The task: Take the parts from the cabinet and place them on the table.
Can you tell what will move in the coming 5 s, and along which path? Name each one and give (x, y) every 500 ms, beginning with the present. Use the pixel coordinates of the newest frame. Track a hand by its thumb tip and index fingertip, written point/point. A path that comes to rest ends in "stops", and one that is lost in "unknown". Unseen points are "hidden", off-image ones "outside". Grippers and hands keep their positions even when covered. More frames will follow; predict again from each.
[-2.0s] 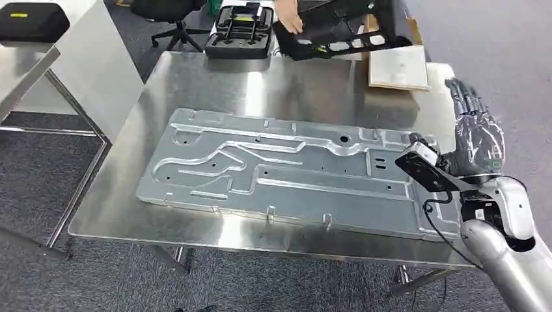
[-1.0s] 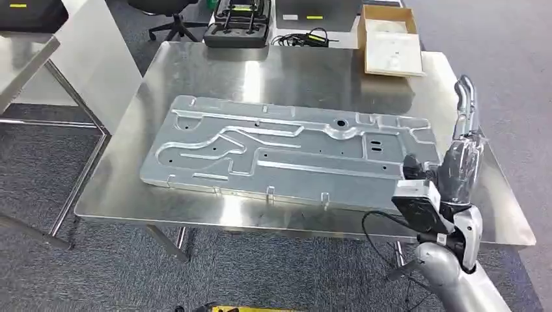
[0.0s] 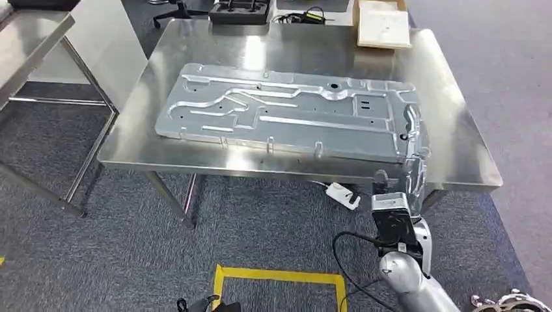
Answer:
right robot hand: (380, 172)/(408, 108) (361, 186)/(378, 159) (353, 226)/(364, 210) (347, 258)/(355, 248) (340, 279)/(347, 270) (329, 293)/(336, 285) (322, 292)/(329, 285) (317, 292)/(324, 284) (314, 297)/(321, 288) (307, 307)/(313, 297) (302, 308)/(306, 297)
left robot hand: (216, 297)/(226, 309) (214, 296)/(223, 307) (213, 300)/(222, 309) (210, 302)/(220, 310) (208, 302)/(218, 310) (211, 301)/(220, 309) (212, 298)/(221, 306) (212, 295)/(221, 304) (213, 297)/(221, 305) (210, 301)/(219, 309) (207, 303)/(216, 310)
human hand on the right: outside (534, 278)/(516, 274) (513, 254)/(501, 250) (499, 236)/(491, 231) (494, 216)/(486, 211) (499, 200)/(491, 195) (525, 212)/(516, 207) (541, 219)/(531, 215) outside outside outside

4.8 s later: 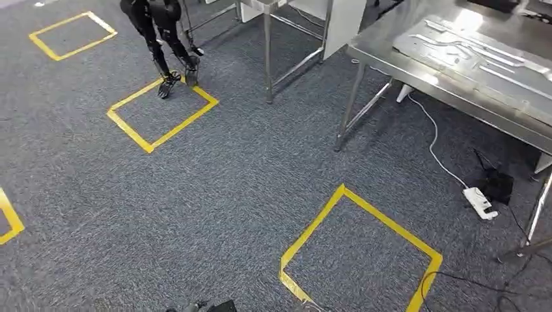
right robot hand: (303, 311)/(307, 302) (301, 303)/(305, 290) (305, 310)/(310, 299) (306, 311)/(312, 304) (304, 311)/(310, 305) (302, 311)/(307, 305) (299, 311)/(303, 305) (300, 311)/(305, 306) (299, 311)/(303, 305) outside (300, 311)/(305, 305)
left robot hand: (205, 303)/(215, 309) (209, 303)/(218, 310) (212, 295)/(222, 305) (216, 299)/(225, 309) (217, 301)/(226, 310) (216, 301)/(225, 310) (216, 302)/(224, 310) (215, 303)/(224, 311) (214, 304)/(223, 311) (212, 305)/(221, 311) outside

